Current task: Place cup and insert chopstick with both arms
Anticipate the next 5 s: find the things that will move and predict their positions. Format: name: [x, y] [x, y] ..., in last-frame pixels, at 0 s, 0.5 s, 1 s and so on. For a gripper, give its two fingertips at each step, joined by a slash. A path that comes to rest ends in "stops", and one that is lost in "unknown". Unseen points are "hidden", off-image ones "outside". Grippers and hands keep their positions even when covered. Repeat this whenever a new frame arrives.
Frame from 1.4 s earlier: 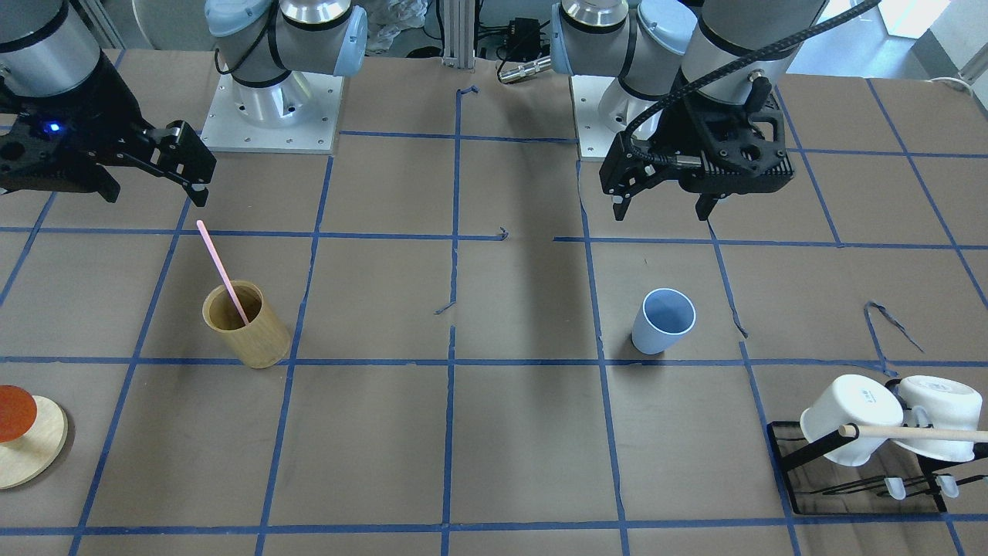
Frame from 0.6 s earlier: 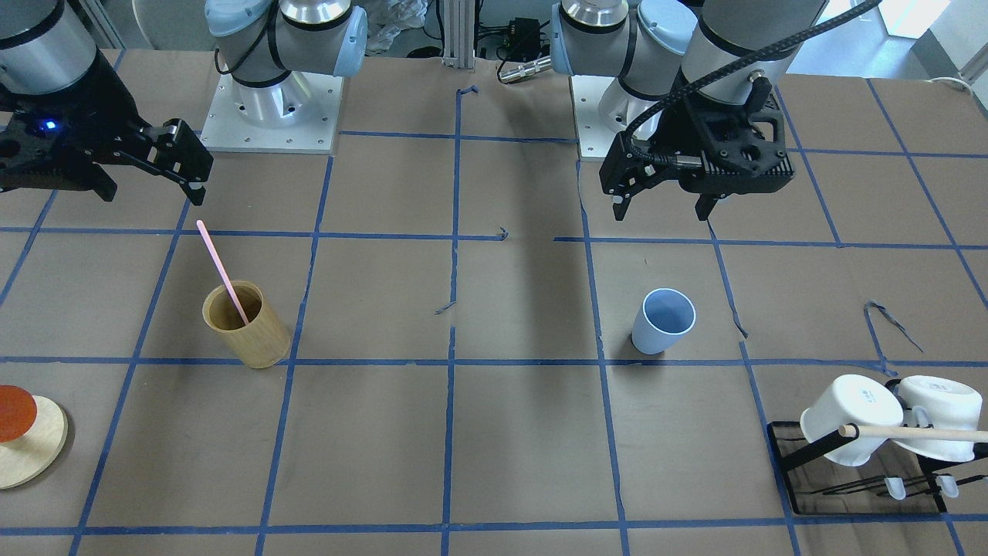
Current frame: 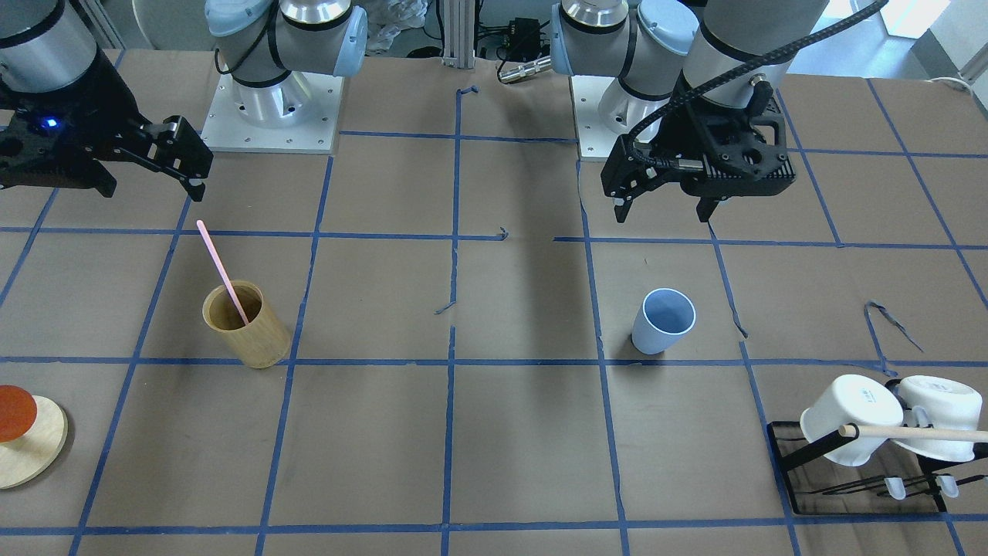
light blue cup: [662, 321] [662, 321] [662, 321] [662, 321] [662, 321] [662, 321] [662, 321] [653, 319] [598, 306] [543, 293] [495, 280]
bamboo holder cup: [245, 324] [245, 324] [245, 324] [245, 324] [245, 324] [245, 324] [245, 324] [244, 324] [237, 326] [229, 327] [224, 329]
robot's left gripper: [697, 217]/[622, 218] [691, 218]/[618, 219] [691, 223]/[618, 222] [720, 254]/[654, 250] [737, 282]/[678, 279] [728, 304]/[674, 302] [717, 312]/[668, 309] [693, 317]/[674, 316] [681, 316]/[678, 316] [612, 298]/[609, 298] [517, 267]/[514, 267]
robot's right gripper: [197, 195]/[116, 191] [199, 195]/[117, 191] [198, 194]/[117, 190] [202, 215]/[120, 216] [225, 248]/[151, 252] [248, 242]/[183, 244] [245, 234]/[190, 234] [238, 240]/[190, 240] [232, 241]/[196, 241] [218, 243]/[211, 243] [210, 241]/[204, 241]

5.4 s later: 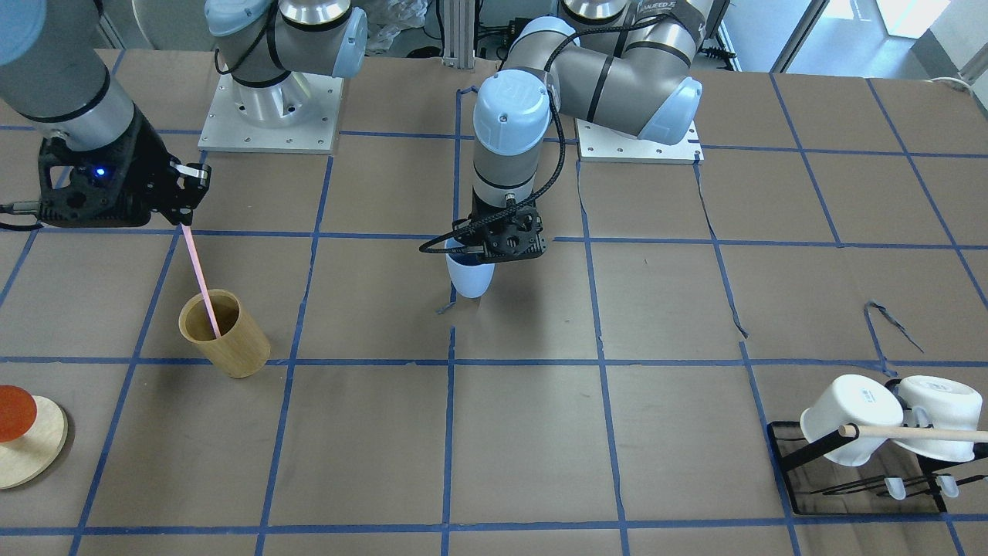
pink chopstick: [202, 284] [211, 267] [227, 254] [258, 250] [306, 241] [365, 227] [425, 214] [454, 209] [472, 207] stops
robot's left gripper: [496, 256]/[492, 256] [490, 256]/[486, 256] [486, 255]/[482, 255] [488, 256]/[472, 258] [548, 250]/[489, 252] [663, 243]/[593, 236] [683, 225]/[611, 218] stops
robot's right gripper: [188, 219]/[182, 219] [179, 192]/[172, 193] [221, 179]/[215, 179] [250, 179]/[244, 179] [279, 175]/[273, 175] [352, 157]/[346, 156] [437, 145]/[432, 145] [469, 157]/[464, 156] [471, 148]/[465, 147] [464, 132]/[459, 132] [462, 137]/[457, 136]

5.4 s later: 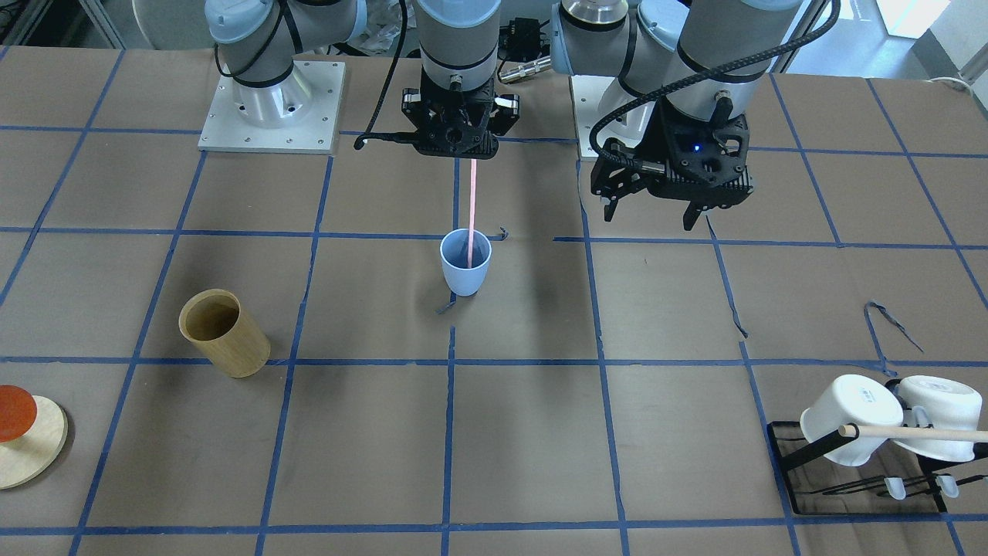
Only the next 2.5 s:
robot's right gripper: [473, 140]/[447, 139] [468, 146]/[413, 141] [376, 166]/[303, 159] [241, 185]/[162, 176] [202, 183]/[121, 170] [203, 169]/[121, 157]

